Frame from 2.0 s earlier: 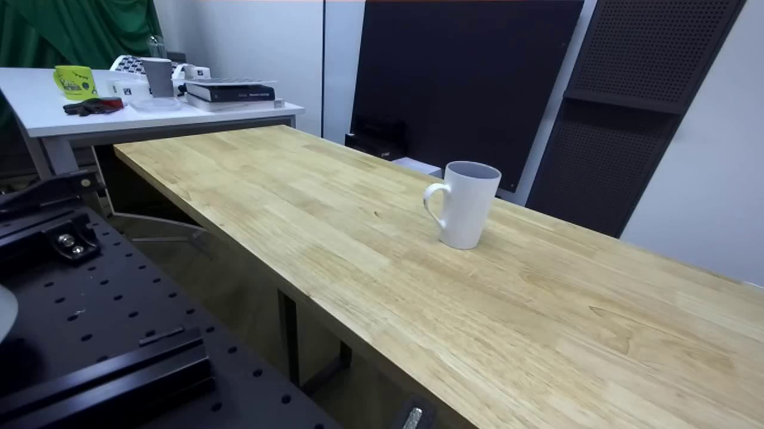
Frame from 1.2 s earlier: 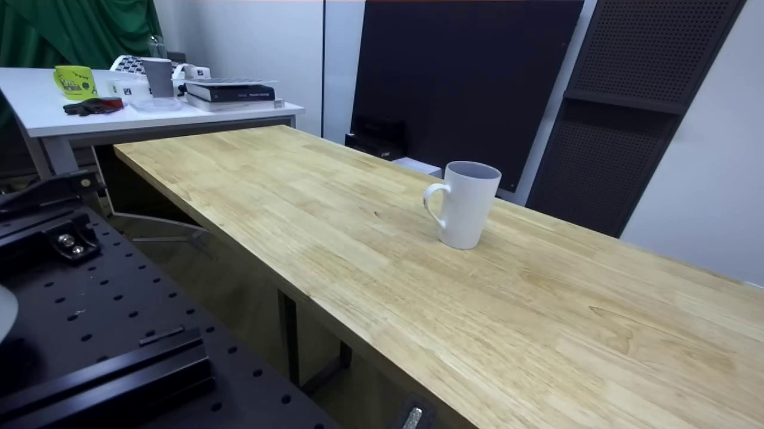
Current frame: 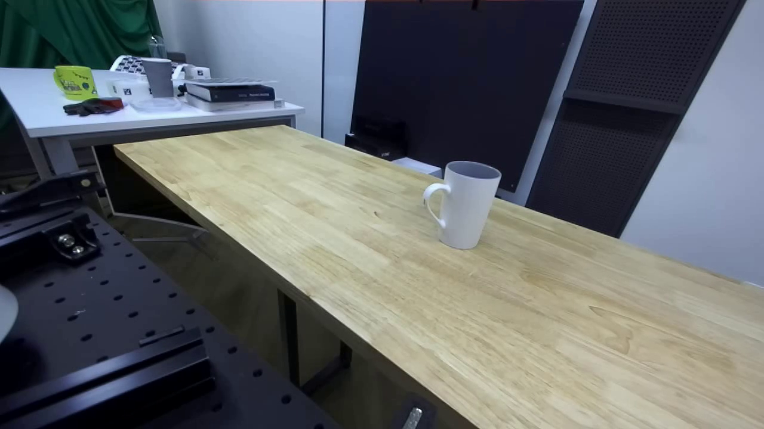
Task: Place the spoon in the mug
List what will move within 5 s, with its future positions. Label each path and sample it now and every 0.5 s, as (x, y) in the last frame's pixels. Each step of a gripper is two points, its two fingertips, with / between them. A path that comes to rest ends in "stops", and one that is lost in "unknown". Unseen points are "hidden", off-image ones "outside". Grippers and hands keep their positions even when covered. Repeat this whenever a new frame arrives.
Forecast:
black two-finger gripper: (420, 1)/(474, 10) (458, 24)/(519, 30) (473, 49)/(530, 55) (471, 53)/(528, 59) (465, 67)/(521, 75) (453, 99)/(506, 109) (442, 131)/(491, 143) (440, 154)/(489, 168) (450, 169)/(500, 184) (457, 181)/(509, 198) (454, 187)/(506, 203)

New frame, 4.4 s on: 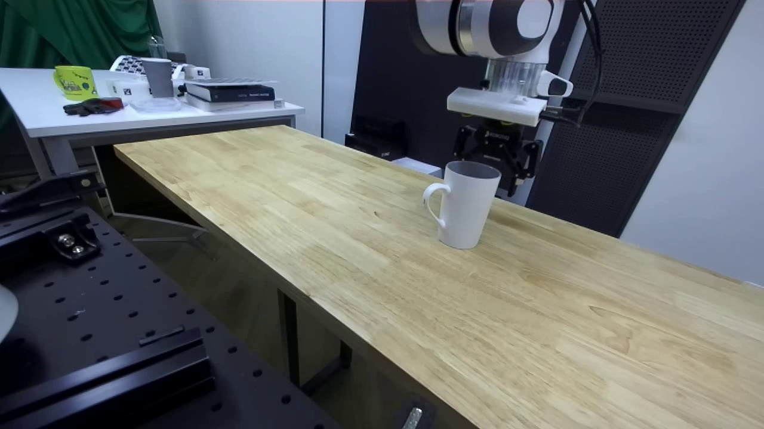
white-handled spoon: hidden hidden hidden hidden hidden hidden hidden hidden (493, 155) (496, 141) (475, 104)
black two-finger gripper: (457, 180)/(510, 197) (455, 186)/(508, 202) (449, 191)/(500, 207) (440, 194)/(490, 211) (433, 198)/(479, 213) (437, 201)/(470, 213) (447, 205)/(463, 211) (460, 196)/(466, 198) (475, 173)/(481, 174) (486, 144)/(492, 145) (468, 97)/(474, 101)

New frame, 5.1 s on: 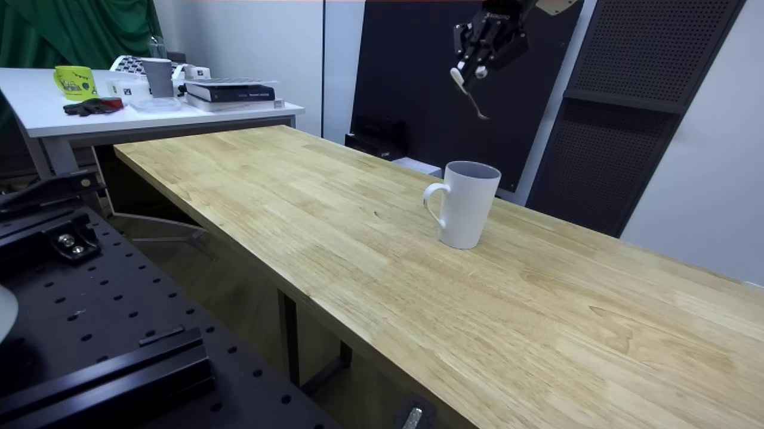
white-handled spoon: (468, 93) (444, 84) (448, 76) (452, 70) (449, 90) (445, 110) (448, 124) (460, 134) (473, 144) (478, 155) (482, 166)
black two-finger gripper: (461, 83)/(467, 88) (437, 68)/(442, 75) (442, 57)/(446, 64) (447, 48)/(451, 56) (445, 66)/(448, 75) (442, 85)/(445, 94) (443, 101)/(446, 111) (454, 113)/(458, 122) (467, 120)/(470, 130) (471, 129)/(475, 138) (475, 137)/(480, 145)

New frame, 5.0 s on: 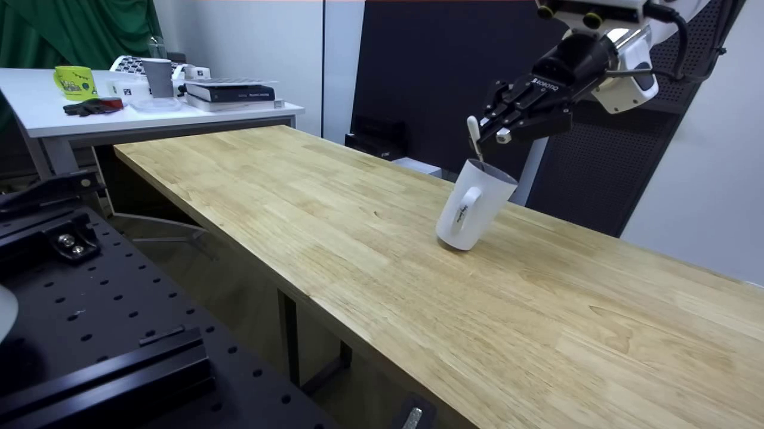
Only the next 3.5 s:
white-handled spoon: (482, 166) (467, 169) (466, 169) (500, 186) (497, 191) (488, 191) stops
white mug: (475, 204) (466, 204) (475, 201) (490, 207) stops
black two-finger gripper: (475, 137)/(480, 145) (462, 141)/(468, 148) (460, 139)/(466, 145) (455, 141)/(475, 155) (453, 136)/(491, 161) (454, 121)/(501, 149) (453, 99)/(503, 120) (446, 66)/(499, 76)

